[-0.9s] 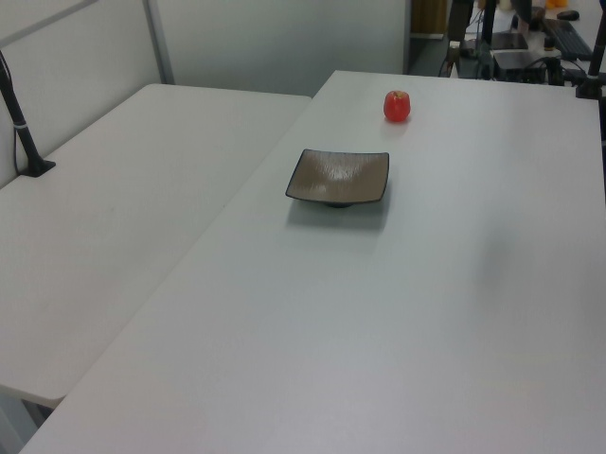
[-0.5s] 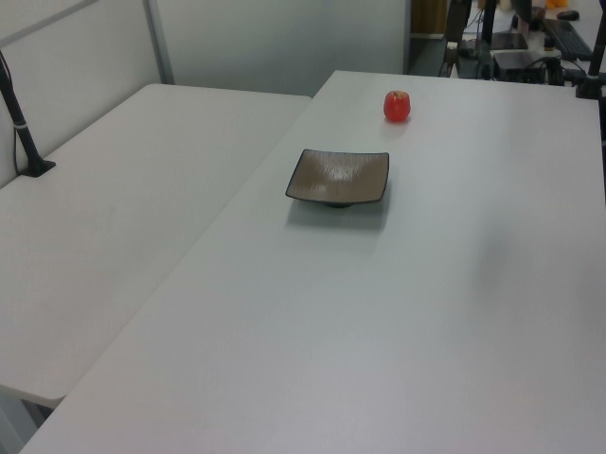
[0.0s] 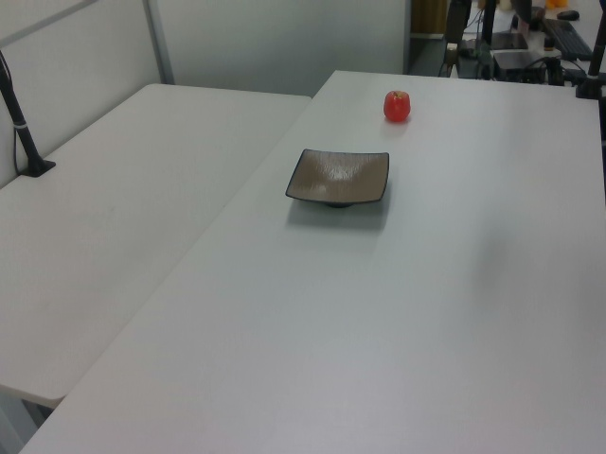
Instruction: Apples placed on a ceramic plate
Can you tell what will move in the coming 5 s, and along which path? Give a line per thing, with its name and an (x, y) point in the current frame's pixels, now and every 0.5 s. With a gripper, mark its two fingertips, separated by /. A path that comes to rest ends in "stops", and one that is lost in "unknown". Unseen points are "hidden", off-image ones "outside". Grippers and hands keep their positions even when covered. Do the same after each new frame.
red apple: (397, 107) (397, 107) (397, 107) (397, 107) (397, 107) (395, 107) (393, 106) (387, 85) (386, 53) (393, 45) (391, 71)
robot gripper: (445, 77)/(458, 73) (427, 72)/(433, 56) (404, 61)/(411, 46) (388, 66)/(396, 51) (387, 91)/(395, 76) (388, 112)/(395, 97) (386, 116)/(393, 103) (382, 95)/(388, 84) (381, 63)/(387, 52) (389, 54)/(395, 43) (390, 80)/(394, 68)

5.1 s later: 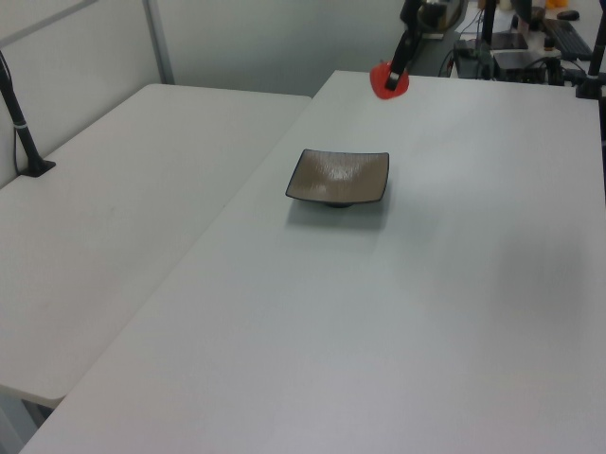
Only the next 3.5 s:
red apple: (389, 80) (356, 126) (337, 154) (332, 170) (335, 175) stops
robot gripper: (389, 89)/(393, 77) (357, 136)/(362, 122) (336, 166)/(342, 151) (331, 175)/(338, 158) (331, 165)/(341, 145) (373, 106)/(379, 86) (437, 79)/(448, 74) (464, 77)/(476, 75)

